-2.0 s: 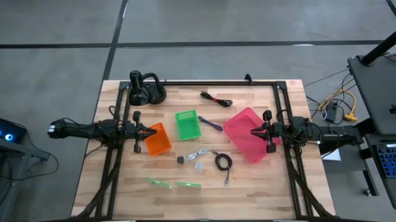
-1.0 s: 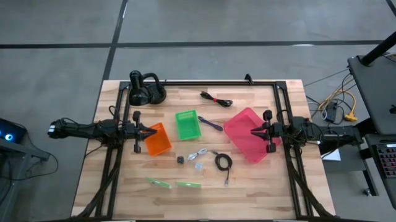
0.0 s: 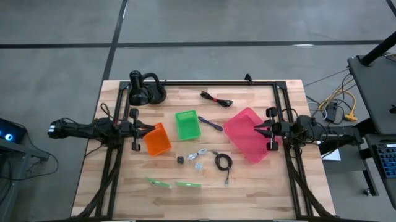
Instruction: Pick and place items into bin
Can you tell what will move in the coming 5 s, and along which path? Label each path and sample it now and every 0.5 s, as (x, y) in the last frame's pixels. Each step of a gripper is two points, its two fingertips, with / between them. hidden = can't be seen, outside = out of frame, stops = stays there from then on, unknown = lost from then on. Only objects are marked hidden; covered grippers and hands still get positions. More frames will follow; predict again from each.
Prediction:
robot's left gripper: (154, 127)/(154, 127) (152, 122)/(152, 123) (154, 121)/(154, 123) (152, 117)/(154, 122) (155, 120)/(156, 125) (157, 121)/(158, 126) stops
robot's right gripper: (253, 129)/(253, 127) (252, 124)/(253, 120) (246, 123)/(247, 116) (237, 123)/(237, 117) (228, 127)/(228, 121) (225, 134)/(225, 128) (222, 148)/(221, 143) (220, 152)/(219, 146) (222, 154)/(222, 149) stops

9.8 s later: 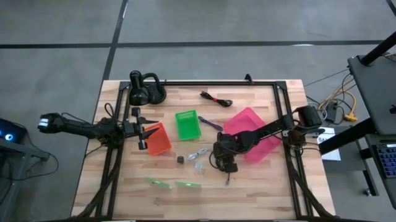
coiled black USB cable: (224, 163) (223, 164) (223, 165) (223, 165) (224, 164) (228, 163) (232, 162) (236, 160) (242, 156) (249, 150) (256, 145)
robot's right gripper: (221, 159)/(221, 156) (221, 158)/(221, 157) (221, 159)/(221, 158) (220, 160)/(219, 159) (222, 159)/(222, 158) (226, 158)/(226, 157) (231, 158)/(231, 157) (236, 155)/(236, 154) (238, 149)/(238, 148) (247, 141)/(248, 140) (256, 136)/(257, 135)

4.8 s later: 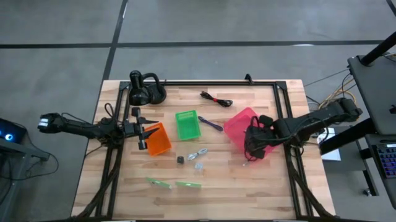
coiled black USB cable: (253, 147) (259, 142) (263, 139) (261, 139) stops
robot's right gripper: (253, 138)/(253, 137) (261, 135)/(261, 134) (265, 132)/(265, 132) (265, 133)/(265, 132) (264, 134)/(266, 131) (259, 130)/(261, 127) (248, 131)/(250, 127) (244, 125)/(247, 120) (237, 118)/(239, 110) (234, 108)/(237, 100) (229, 101)/(231, 94)

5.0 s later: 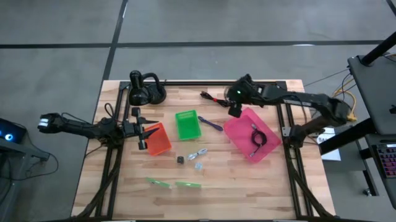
black cable with red tie: (217, 99) (217, 99) (217, 99) (217, 99) (217, 99) (217, 100) (217, 101) (217, 100) (218, 98) (230, 107) (245, 117)
robot's right gripper: (229, 101)/(231, 94) (219, 100)/(221, 94) (218, 104)/(220, 99) (218, 105)/(220, 99) (219, 107)/(220, 102) (219, 106)/(220, 103) (220, 106)/(220, 105) (220, 104)/(221, 103) (220, 104)/(220, 103) (233, 111)/(234, 110) (246, 122)/(247, 121)

